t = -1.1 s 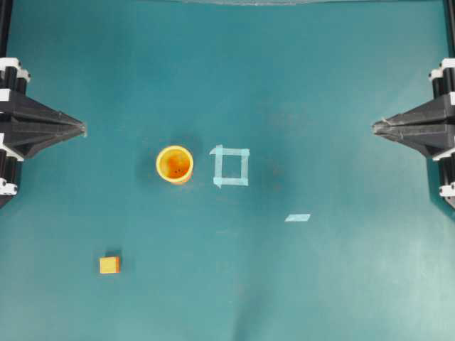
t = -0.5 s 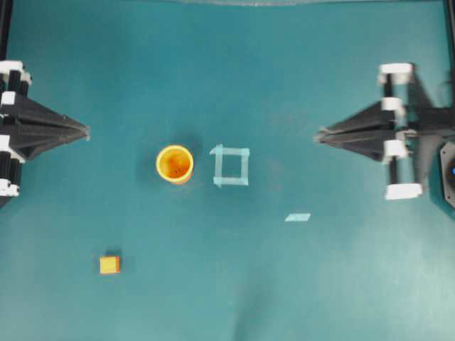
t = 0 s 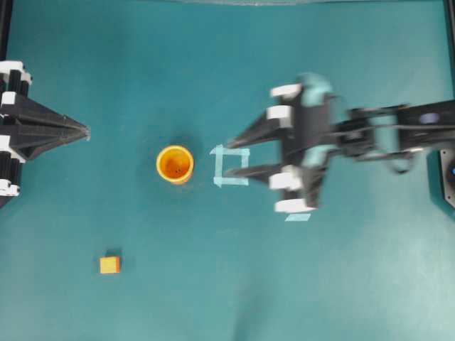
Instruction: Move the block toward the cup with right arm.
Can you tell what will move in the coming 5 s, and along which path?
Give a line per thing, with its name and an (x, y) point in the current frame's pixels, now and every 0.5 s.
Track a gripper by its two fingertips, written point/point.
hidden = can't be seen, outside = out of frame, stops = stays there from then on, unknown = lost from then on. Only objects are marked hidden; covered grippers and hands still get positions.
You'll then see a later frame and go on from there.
small orange block: (109, 265) (109, 265) (109, 265) (109, 265) (109, 265) (109, 265) (109, 265) (109, 264) (104, 261) (96, 243) (127, 196)
right gripper: (227, 144)/(225, 173) (171, 189)/(172, 218) (123, 227)/(127, 257) (110, 243)/(116, 271) (100, 247)/(104, 274) (101, 251)/(102, 276) (102, 251)/(104, 275) (105, 251)/(106, 274) (101, 250)/(103, 273) (94, 231)/(96, 256) (126, 185)/(125, 208)

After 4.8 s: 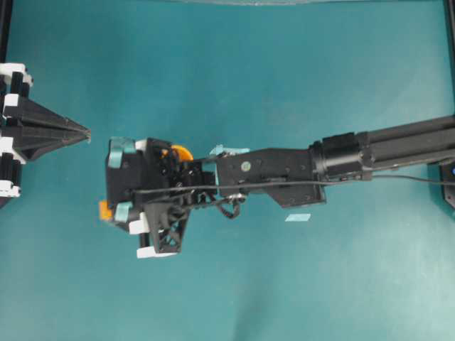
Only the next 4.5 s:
small orange block: (109, 210) (147, 179) (170, 155) (169, 149) (167, 144) stops
right gripper: (107, 198)/(108, 222) (147, 168)/(144, 190) (170, 143)/(166, 166) (169, 137)/(164, 160) (167, 131)/(161, 155) stops

